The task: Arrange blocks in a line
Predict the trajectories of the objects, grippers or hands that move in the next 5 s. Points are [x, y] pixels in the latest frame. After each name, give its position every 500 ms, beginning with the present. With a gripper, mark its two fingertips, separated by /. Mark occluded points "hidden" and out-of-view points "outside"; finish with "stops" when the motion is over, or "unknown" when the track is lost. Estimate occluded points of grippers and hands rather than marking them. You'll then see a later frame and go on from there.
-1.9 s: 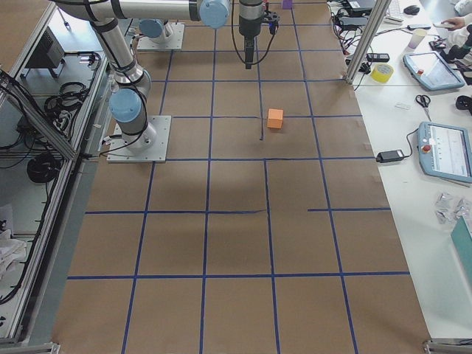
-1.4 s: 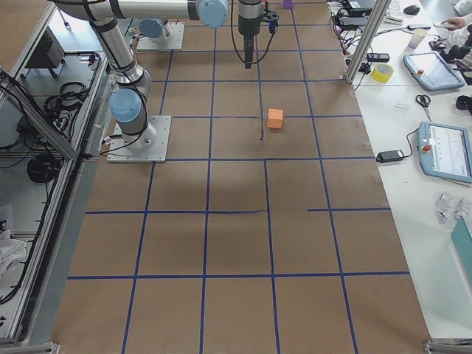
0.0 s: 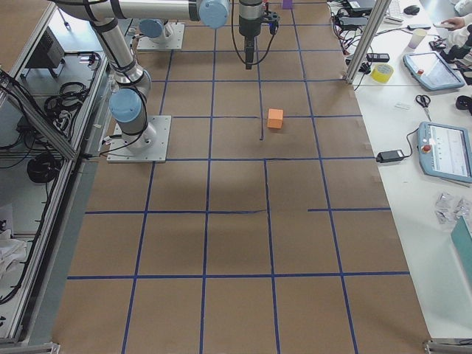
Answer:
orange block: [275, 119] [275, 119] [275, 119] [275, 119] [275, 119] [275, 119] [275, 119] [275, 117] [279, 100] [276, 89] [272, 80]
robot's right gripper: [249, 55]/[249, 69] [249, 59]/[249, 74] [256, 66]/[257, 80] [268, 83]/[268, 97] [277, 100]/[276, 113] [277, 110]/[275, 123] [275, 113]/[272, 127] [274, 115]/[272, 124] [277, 101]/[277, 109] [273, 81]/[274, 89] [268, 74]/[270, 81]

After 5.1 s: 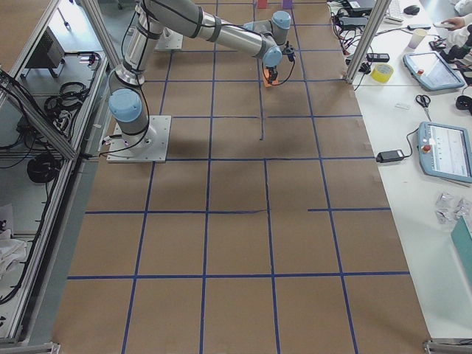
orange block: [271, 78] [270, 75] [269, 72] [268, 70] [268, 70] [268, 70] [268, 70] [268, 70] [268, 70] [273, 64] [277, 56]
robot's left gripper: outside outside outside outside outside [267, 19]/[271, 28] [268, 47]/[272, 56] [267, 61]/[271, 72] [266, 66]/[270, 77] [269, 68]/[272, 74] [277, 58]/[279, 64]
robot's right gripper: [268, 72]/[270, 80] [268, 69]/[269, 76] [265, 68]/[266, 77] [268, 58]/[269, 70] [270, 45]/[270, 59] [264, 49]/[265, 62] [264, 59]/[264, 73] [261, 53]/[261, 67] [253, 51]/[253, 66] stops

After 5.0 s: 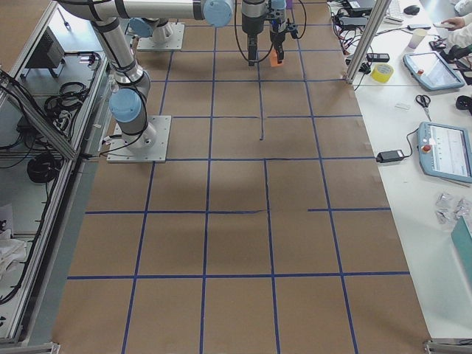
orange block: [277, 58] [284, 34] hidden hidden hidden hidden hidden [274, 3] stops
robot's left gripper: [275, 60]/[278, 66] [284, 37]/[286, 44] [286, 16]/[287, 22] [282, 1]/[282, 7] outside outside outside outside/[278, 1] outside/[277, 3] [275, 2]/[275, 6] [273, 5]/[273, 9]

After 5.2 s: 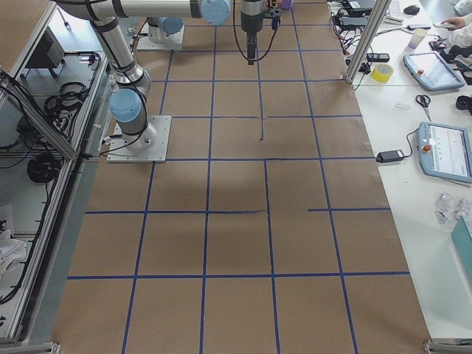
robot's left gripper: [273, 4]/[273, 8] [272, 3]/[273, 7] [273, 3]/[273, 7] [274, 3]/[274, 7] [275, 4]/[275, 8] [274, 5]/[275, 8] [275, 1]/[275, 7] outside outside outside outside

